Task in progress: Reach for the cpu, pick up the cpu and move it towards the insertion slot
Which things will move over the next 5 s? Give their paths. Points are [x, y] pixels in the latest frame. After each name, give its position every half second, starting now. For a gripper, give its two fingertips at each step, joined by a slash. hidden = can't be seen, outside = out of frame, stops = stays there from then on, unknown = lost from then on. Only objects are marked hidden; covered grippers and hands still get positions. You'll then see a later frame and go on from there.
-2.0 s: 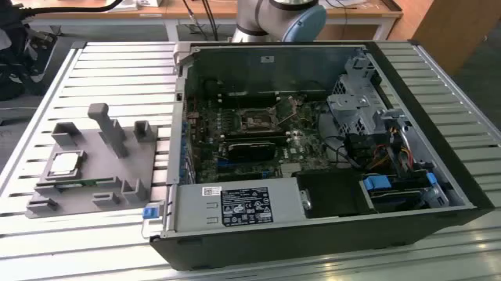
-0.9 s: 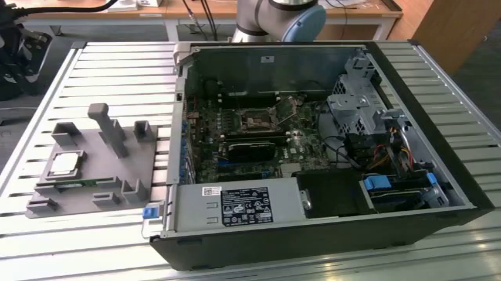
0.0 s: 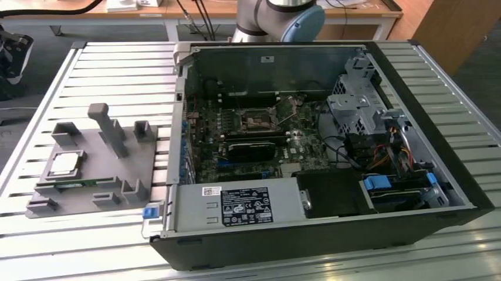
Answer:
gripper: [23, 91]/[22, 91] [25, 94]/[24, 94] [35, 98]/[21, 98] [44, 101]/[17, 102] [51, 104]/[15, 106] [54, 107]/[17, 109] [58, 109]/[15, 111] [60, 112]/[17, 114] [62, 115]/[20, 117] [64, 117]/[22, 120] [65, 119]/[24, 121]

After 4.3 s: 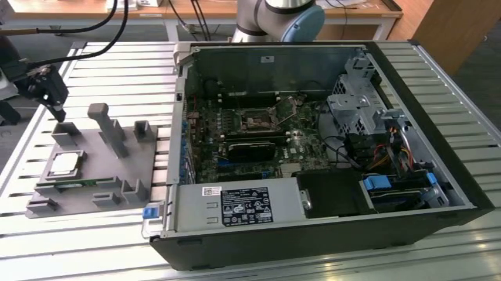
gripper: [63, 116]/[21, 119] [65, 118]/[23, 121] [66, 120]/[24, 122] [66, 120]/[25, 123] [67, 121]/[26, 124] [68, 122]/[27, 125] [69, 124]/[28, 126] [70, 125]/[30, 128] [72, 128]/[32, 131] [73, 132]/[34, 134] [75, 136]/[36, 139]

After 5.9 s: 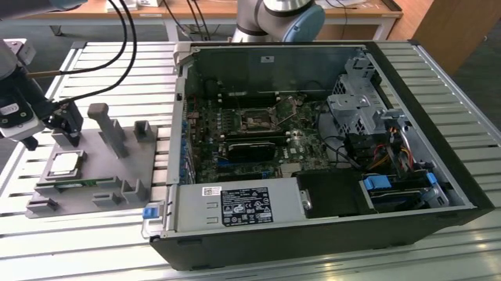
gripper: [78, 141]/[39, 144] [79, 142]/[40, 146] [80, 144]/[41, 148] [80, 146]/[42, 150] [81, 149]/[43, 153] [81, 151]/[44, 154] [82, 151]/[45, 155] [82, 152]/[45, 156] [83, 153]/[46, 157] stops

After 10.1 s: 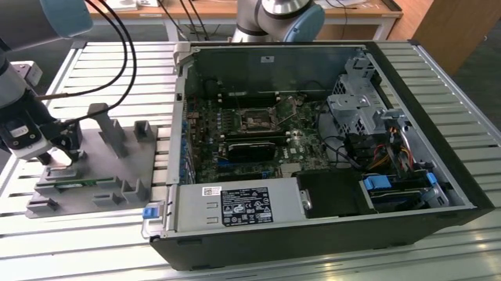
silver square CPU: [59, 159] [59, 158] [59, 158] [58, 157] [58, 157] [57, 156] [55, 155] [53, 153] [51, 151] stops
gripper: [77, 157]/[52, 159] [76, 156]/[52, 158] [76, 155]/[51, 157] [75, 155]/[50, 157] [75, 155]/[50, 157] [75, 154]/[50, 157] [73, 151]/[47, 154] [71, 149]/[45, 152] [69, 148]/[43, 150] stops

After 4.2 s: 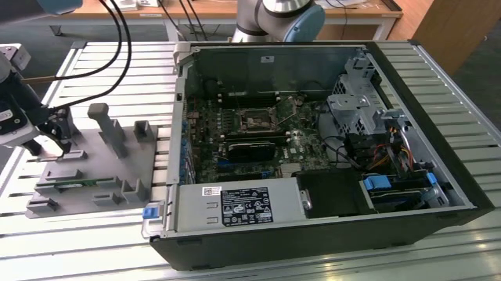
silver square CPU: [50, 150] [49, 149] [49, 148] [47, 146] [45, 145] [44, 144] [43, 142] [41, 141] [40, 140] [39, 139] [38, 137]
gripper: [69, 147]/[43, 150] [68, 146]/[42, 148] [67, 145]/[41, 147] [66, 144]/[40, 147] [65, 143]/[38, 145] [64, 141]/[37, 144] [62, 140]/[35, 142] [62, 139]/[34, 141] [61, 138]/[33, 140] [59, 136]/[32, 139] [58, 135]/[30, 137]

